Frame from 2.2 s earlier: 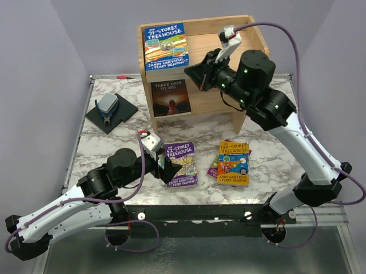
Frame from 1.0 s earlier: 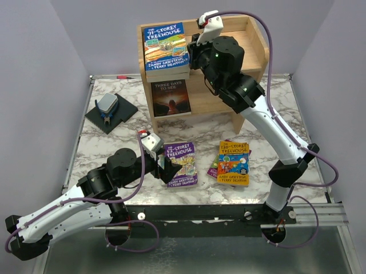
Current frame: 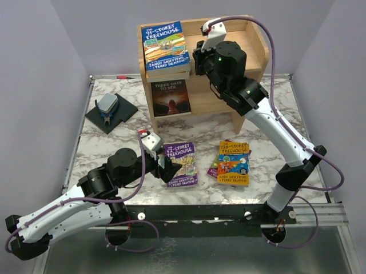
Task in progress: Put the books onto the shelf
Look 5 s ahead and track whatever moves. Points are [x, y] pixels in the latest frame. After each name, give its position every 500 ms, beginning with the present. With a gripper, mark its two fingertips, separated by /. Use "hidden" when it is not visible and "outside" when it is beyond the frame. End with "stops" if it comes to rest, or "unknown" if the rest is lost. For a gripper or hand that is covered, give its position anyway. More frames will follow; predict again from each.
purple 52-Storey Treehouse book: [181, 165] [181, 165] [181, 165] [181, 165] [181, 165] [181, 165] [181, 165] [183, 165] [188, 162] [193, 158] [199, 155]
robot's left gripper: [166, 150]/[182, 164] [166, 150]/[182, 165] [166, 150]/[182, 164] [159, 147]/[178, 157] [156, 152]/[175, 155] [156, 167]/[174, 166] [164, 169]/[178, 168] [168, 167]/[175, 166] [173, 166]/[178, 166] [172, 166]/[184, 164] [176, 161]/[190, 160]
robot's right gripper: [193, 53]/[193, 53] [187, 56]/[187, 56] [185, 55]/[185, 55] [199, 62]/[204, 60] [224, 106]/[237, 103] [206, 153]/[219, 150] [194, 161]/[207, 160] [188, 163]/[199, 164] [193, 167]/[197, 168] [197, 165]/[198, 165] [206, 158]/[208, 158]

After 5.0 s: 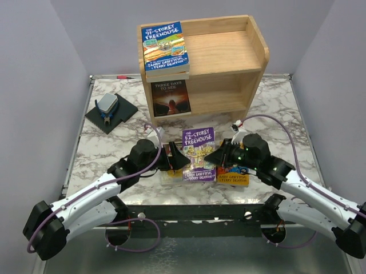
purple 52-Storey Treehouse book: [199, 155] [200, 149] [199, 146] [197, 144] [194, 142] [192, 139] [189, 137] [187, 136] [191, 126] [196, 117] [181, 105]
robot's left gripper: [176, 161]/[190, 160] [187, 160]/[194, 161] [191, 158]/[192, 159] [189, 158]/[190, 158] [187, 155]/[188, 155] [185, 152]/[186, 153] [182, 151]/[183, 151] [182, 152]/[182, 152] [173, 151]/[183, 152] [144, 138]/[163, 139] [134, 139]/[154, 143]
robot's right gripper: [206, 158]/[208, 157] [208, 150]/[210, 150] [208, 149]/[209, 149] [207, 150]/[213, 147] [204, 161]/[207, 158] [206, 165]/[205, 162] [208, 159]/[206, 157] [203, 155]/[203, 155] [205, 149]/[205, 149] [204, 132]/[205, 133] [188, 119]/[189, 120]

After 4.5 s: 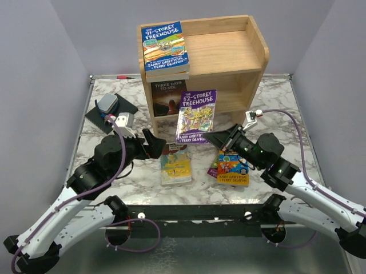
purple 52-Storey Treehouse book: [196, 116] [181, 105] [175, 99] [172, 96] stops
robot's left gripper: [145, 139]/[165, 140] [134, 139]/[155, 143] [132, 141]/[152, 146] [131, 141]/[152, 146] [131, 141]/[152, 146] [132, 141]/[152, 146] [132, 141]/[153, 146] [132, 141]/[153, 146] [132, 141]/[153, 146] [141, 143]/[160, 148] [162, 151]/[179, 156]
robot's right gripper: [205, 133]/[206, 134] [188, 120]/[190, 121] [185, 107]/[187, 107] [181, 105]/[182, 106] [179, 104]/[179, 105] [178, 103]/[179, 104] [178, 103]/[179, 104] [178, 102]/[183, 106] [184, 102]/[191, 106] [204, 116]/[213, 119] [231, 148]/[245, 156]

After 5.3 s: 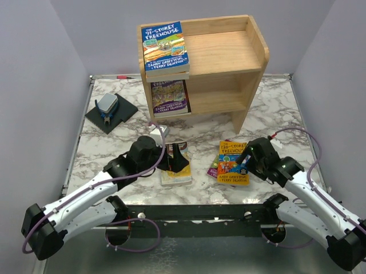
orange 130-Storey Treehouse book: [233, 163] [232, 163] [230, 162] [230, 160] [232, 157] [235, 141] [233, 121] [232, 90] [216, 54] [212, 45] [210, 51]
robot's left gripper: [173, 157]/[189, 162] [192, 163]/[208, 167] [206, 163]/[222, 167] [207, 166]/[222, 170] [207, 159]/[223, 164] [199, 146]/[216, 153] [177, 139]/[195, 151] [169, 145]/[186, 158] [163, 146]/[181, 159] stops
robot's right gripper: [238, 160]/[253, 170] [235, 170]/[248, 180] [235, 173]/[240, 178] [238, 175]/[238, 175] [242, 167]/[243, 168] [248, 155]/[248, 155] [248, 136]/[249, 136] [248, 103]/[249, 103] [228, 67]/[229, 67] [226, 61]/[227, 61] [222, 59]/[230, 64]

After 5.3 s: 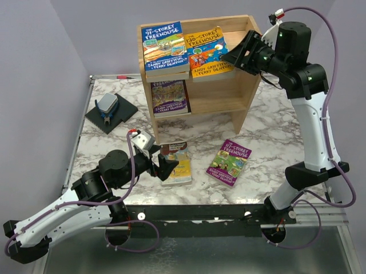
robot's left gripper: [162, 147]/[178, 161] [162, 147]/[179, 161] [163, 148]/[179, 162] [163, 148]/[179, 162] [163, 148]/[180, 162] [164, 148]/[180, 162] [164, 148]/[180, 162] [170, 150]/[186, 164] [188, 154]/[206, 163] [202, 156]/[219, 162] [206, 158]/[222, 163]
robot's right gripper: [223, 57]/[233, 62] [229, 62]/[240, 65] [235, 71]/[246, 68] [230, 72]/[240, 67] [226, 72]/[233, 68] [223, 69]/[230, 65] [235, 65]/[247, 60] [245, 118]/[260, 119] [241, 154]/[253, 162] [239, 162]/[250, 172] [237, 165]/[242, 171]

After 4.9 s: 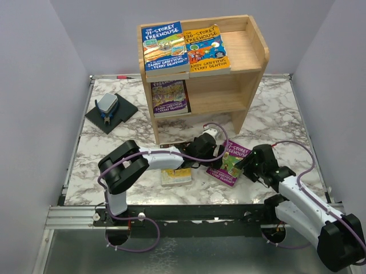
magenta 117-Storey Treehouse book: [229, 163] [228, 160] [234, 159] [233, 156] [228, 152] [222, 149] [216, 149] [210, 144] [208, 141] [205, 137] [203, 134]
robot's left gripper: [205, 157]/[222, 163] [209, 159]/[221, 163] [205, 161]/[221, 167] [209, 158]/[223, 161] [211, 162]/[220, 164] [212, 162]/[212, 162] [207, 163]/[207, 163] [202, 159]/[203, 159] [200, 155]/[201, 155] [199, 150]/[199, 150] [198, 150]/[198, 150]
robot's right gripper: [237, 165]/[244, 172] [238, 166]/[238, 167] [244, 167]/[244, 167] [248, 158]/[248, 158] [238, 154]/[238, 154] [236, 150]/[236, 150] [235, 151]/[239, 150] [227, 163]/[231, 159] [224, 161]/[225, 158] [222, 153]/[222, 151] [220, 149]/[219, 148]

